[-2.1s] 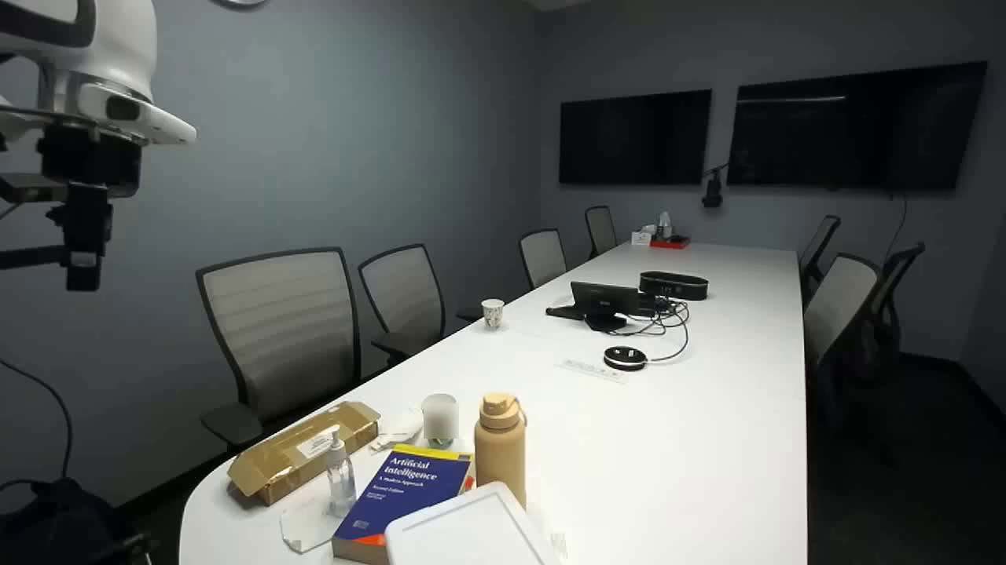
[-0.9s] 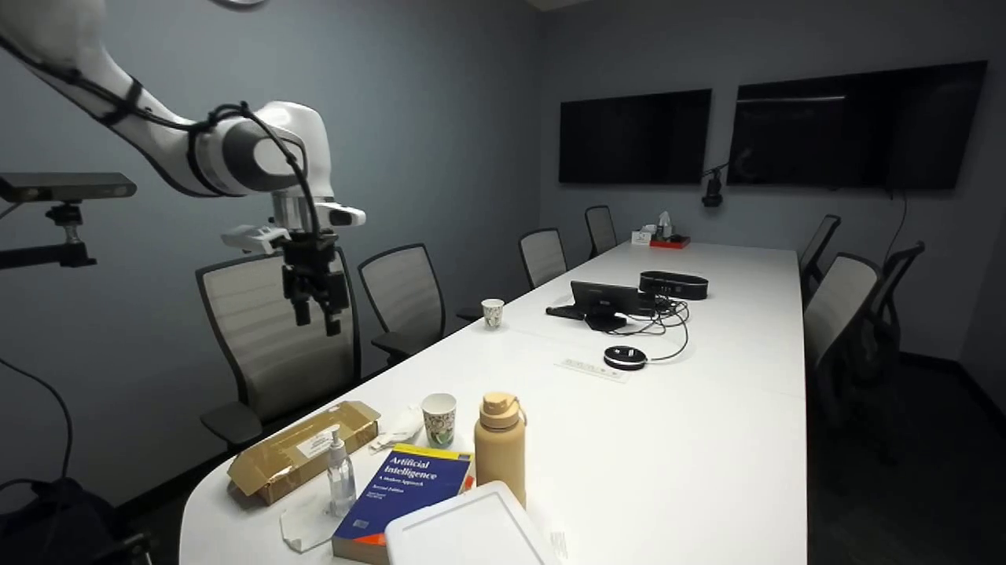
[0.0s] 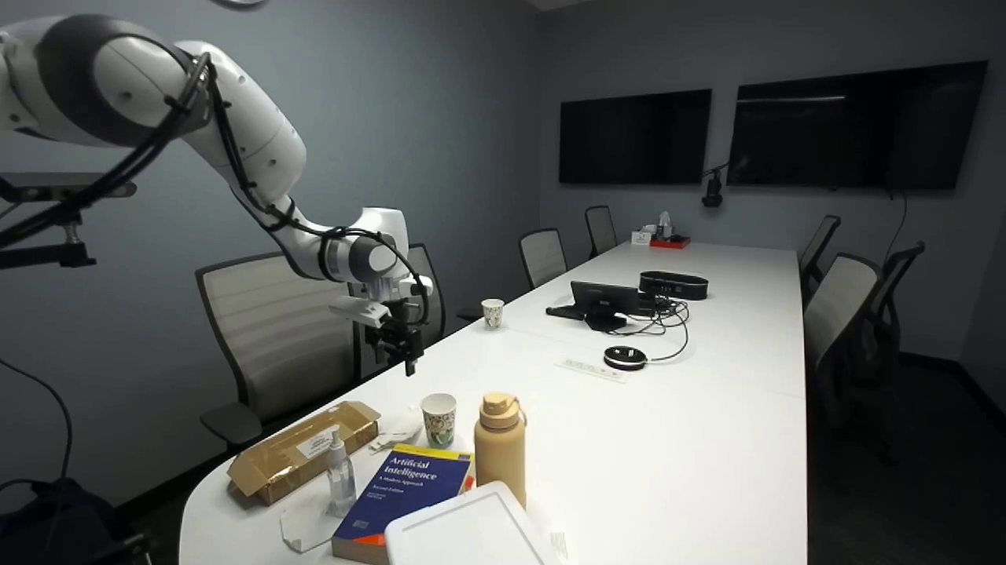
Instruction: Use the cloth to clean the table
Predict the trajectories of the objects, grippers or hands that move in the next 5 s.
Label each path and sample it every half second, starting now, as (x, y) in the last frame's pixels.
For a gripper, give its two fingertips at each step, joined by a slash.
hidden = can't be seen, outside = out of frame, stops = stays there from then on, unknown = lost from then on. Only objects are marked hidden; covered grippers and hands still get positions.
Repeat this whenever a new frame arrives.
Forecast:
white paper cloth: (398, 430) (398, 430) (398, 430) (398, 430) (397, 430) (395, 431) (393, 419) (392, 403) (390, 387) (329, 379) (259, 385)
gripper: (410, 374)/(382, 364) (409, 392)/(383, 380) (405, 413)/(380, 399) (404, 425)/(380, 411) (408, 431)/(384, 416) (406, 439)/(384, 423) (402, 433)/(391, 426) (405, 422)/(404, 421) (398, 393)/(397, 392) (335, 375)/(334, 374) (258, 386)/(257, 385)

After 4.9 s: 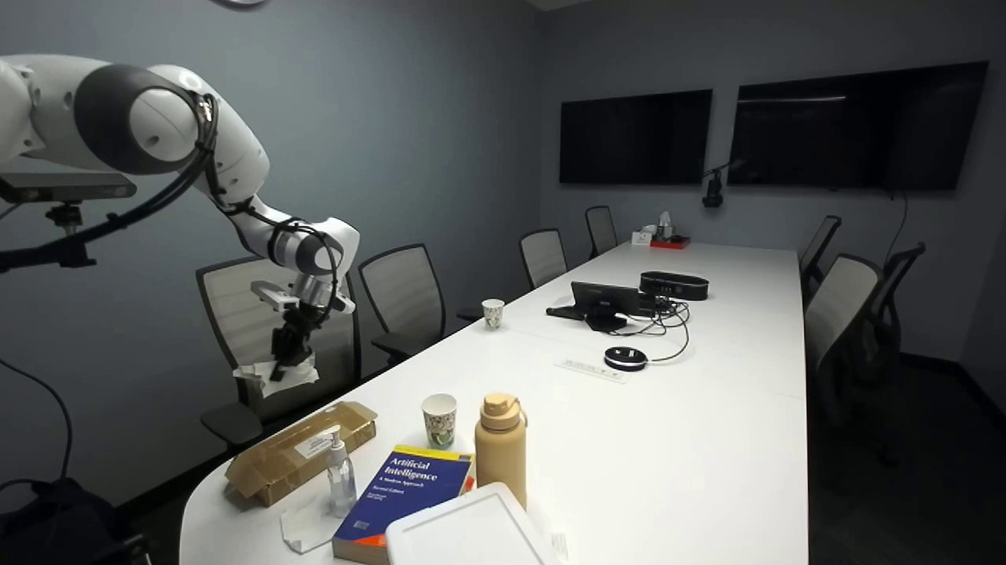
white paper cloth: (278, 374) (210, 418) (181, 482) (217, 496) (239, 508) (261, 517) (274, 522) (280, 526) (286, 521) (293, 512) (294, 505)
gripper: (277, 380)/(276, 379) (206, 422)/(205, 421) (177, 486)/(177, 485) (218, 500)/(218, 499) (236, 513)/(236, 512) (256, 524)/(255, 523) (273, 524)/(272, 522) (276, 530)/(275, 529) (281, 525)/(281, 524) (294, 514)/(293, 513) (291, 510)/(291, 509)

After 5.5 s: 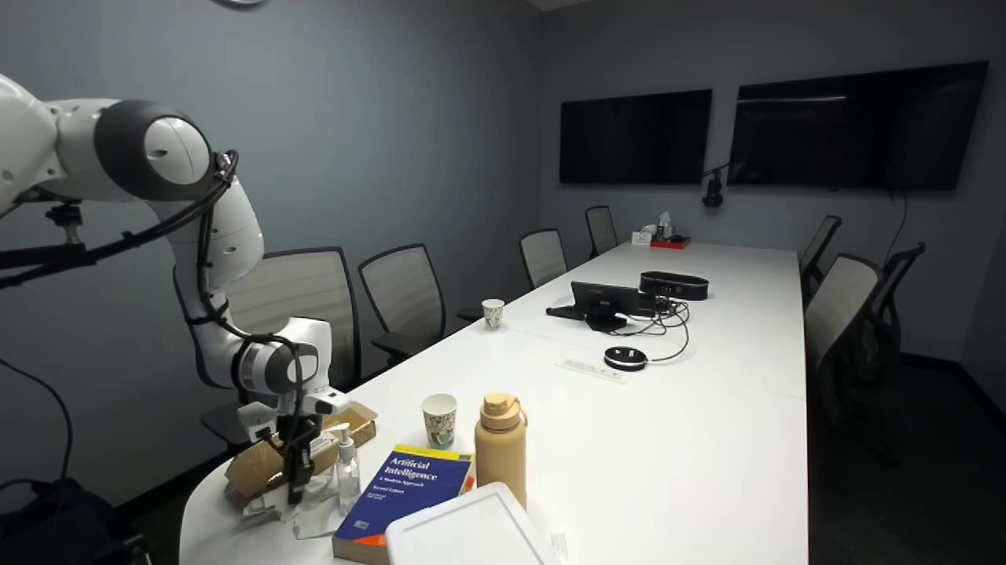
white paper cloth: (296, 499) (294, 489) (288, 468) (282, 488) (285, 500) (289, 509) (287, 504) (284, 507) (283, 508) (279, 503) (277, 499)
gripper: (296, 501)/(295, 500) (295, 494)/(295, 492) (289, 470)/(288, 468) (283, 490)/(282, 489) (277, 520)/(276, 518) (288, 512)/(287, 511) (288, 504)/(287, 503) (281, 509)/(281, 508) (284, 516)/(284, 514) (283, 513)/(282, 512) (279, 498)/(279, 497)

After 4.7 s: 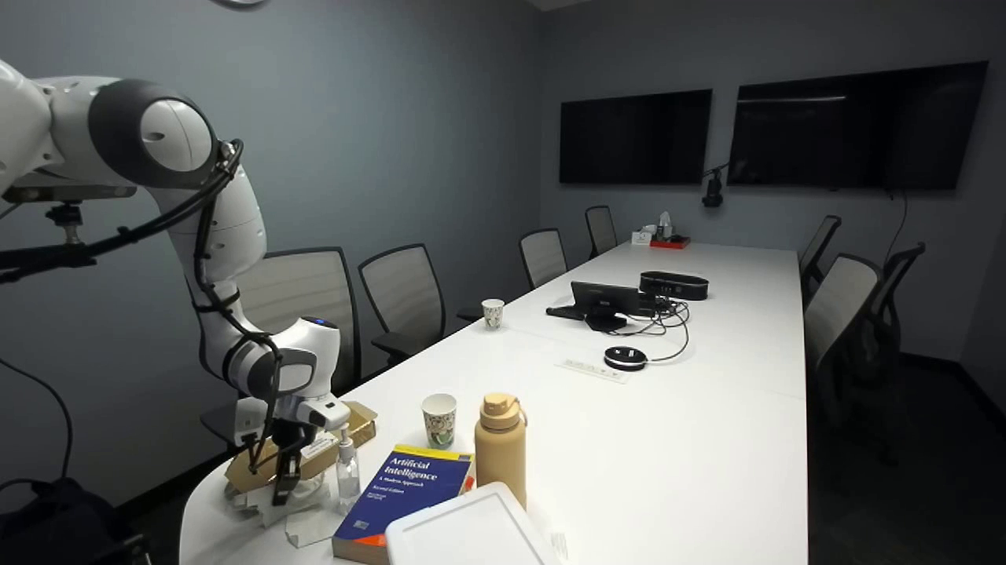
white paper cloth: (277, 501) (277, 498) (280, 505) (288, 469) (298, 416) (331, 380) (357, 387) (370, 416) (379, 432) stops
gripper: (281, 503)/(281, 501) (278, 500)/(278, 498) (280, 509)/(280, 507) (284, 488)/(284, 486) (283, 420)/(283, 419) (335, 383)/(333, 382) (361, 390)/(359, 390) (373, 418)/(372, 418) (384, 438)/(382, 437) (394, 421)/(378, 418) (383, 372)/(358, 370)

